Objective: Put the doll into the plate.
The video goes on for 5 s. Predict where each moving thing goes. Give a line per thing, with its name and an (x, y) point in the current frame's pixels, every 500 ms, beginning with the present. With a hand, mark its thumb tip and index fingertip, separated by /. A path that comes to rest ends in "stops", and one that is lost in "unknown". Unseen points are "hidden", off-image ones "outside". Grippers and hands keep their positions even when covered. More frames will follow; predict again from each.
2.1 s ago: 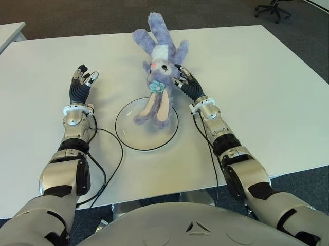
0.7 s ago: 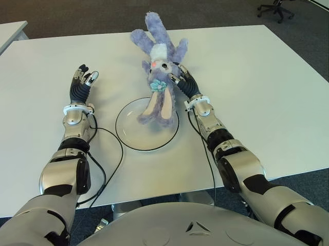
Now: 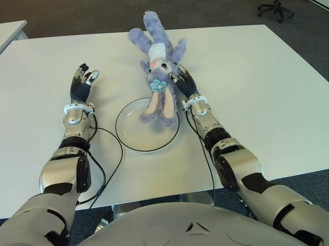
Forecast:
purple plush rabbit doll: (159, 68) (158, 68) (157, 68) (156, 69) (154, 70) (153, 72) (153, 73) (153, 73) (153, 73) (151, 73) (148, 74)
right robot hand: (170, 74)/(174, 64) (170, 73)/(173, 63) (170, 72)/(172, 63) (170, 71)/(171, 63) (171, 72)/(171, 64) (171, 73)/(170, 66) (172, 73)/(170, 66) (174, 73)/(171, 66) (173, 73)/(171, 66) (171, 74)/(169, 67) (168, 76)/(168, 70)

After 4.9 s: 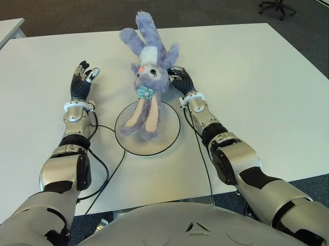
purple plush rabbit doll: (149, 73) (145, 74) (143, 75) (143, 75) (143, 75) (141, 75) (139, 75) (140, 75) (142, 76) stops
right robot hand: (169, 76)/(168, 70) (163, 76)/(166, 70) (161, 76)/(165, 70) (159, 78)/(166, 69) (159, 78)/(166, 69) (157, 81)/(163, 68) (156, 83)/(161, 66) (157, 84)/(161, 65) (159, 86)/(162, 66) (160, 88)/(162, 68) (160, 88)/(162, 68)

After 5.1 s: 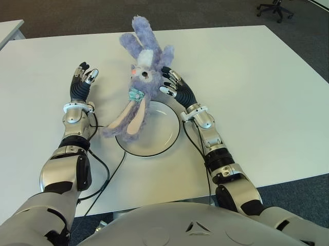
purple plush rabbit doll: (143, 76) (143, 76) (143, 76) (143, 75) (142, 75) (142, 75) (140, 76) (137, 78) stops
right robot hand: (160, 88)/(162, 68) (160, 87)/(162, 66) (160, 86)/(162, 65) (162, 83)/(166, 67) (166, 79)/(168, 68) (177, 74)/(169, 72) (179, 74)/(163, 76) (178, 73)/(158, 80) (174, 74)/(155, 81) (169, 75)/(153, 81) (167, 77)/(157, 78)

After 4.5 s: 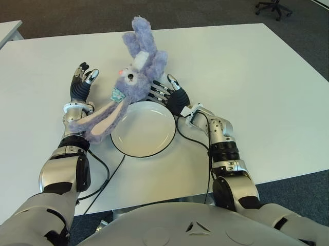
purple plush rabbit doll: (134, 79) (135, 78) (136, 78) (135, 78) (135, 79) (138, 78) stops
right robot hand: (169, 75)/(153, 81) (167, 77)/(157, 78) (165, 80)/(161, 74) (159, 79)/(162, 60) (152, 78)/(162, 43) (151, 81)/(160, 45) (155, 79)/(163, 46) (157, 78)/(165, 47) (159, 80)/(165, 48) (165, 82)/(169, 48) (170, 84)/(172, 49)

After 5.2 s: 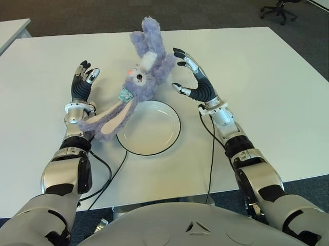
right robot hand: (173, 85)/(174, 49) (175, 85)/(177, 49) (175, 86)/(177, 49) (173, 84)/(174, 49) (170, 82)/(170, 50) (166, 86)/(164, 53) (162, 91)/(159, 57) (159, 95)/(155, 60) (159, 89)/(156, 57) (149, 92)/(144, 59) (143, 97)/(134, 62)

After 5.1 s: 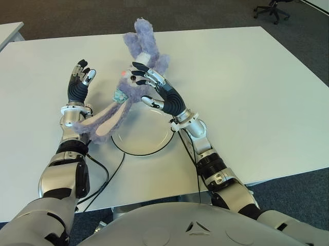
right robot hand: (142, 98)/(133, 63) (140, 100)/(130, 65) (150, 91)/(145, 54) (161, 81)/(160, 52) (169, 74)/(171, 50) (171, 71)/(176, 48) (170, 71)/(175, 49) (170, 69)/(177, 50) stops

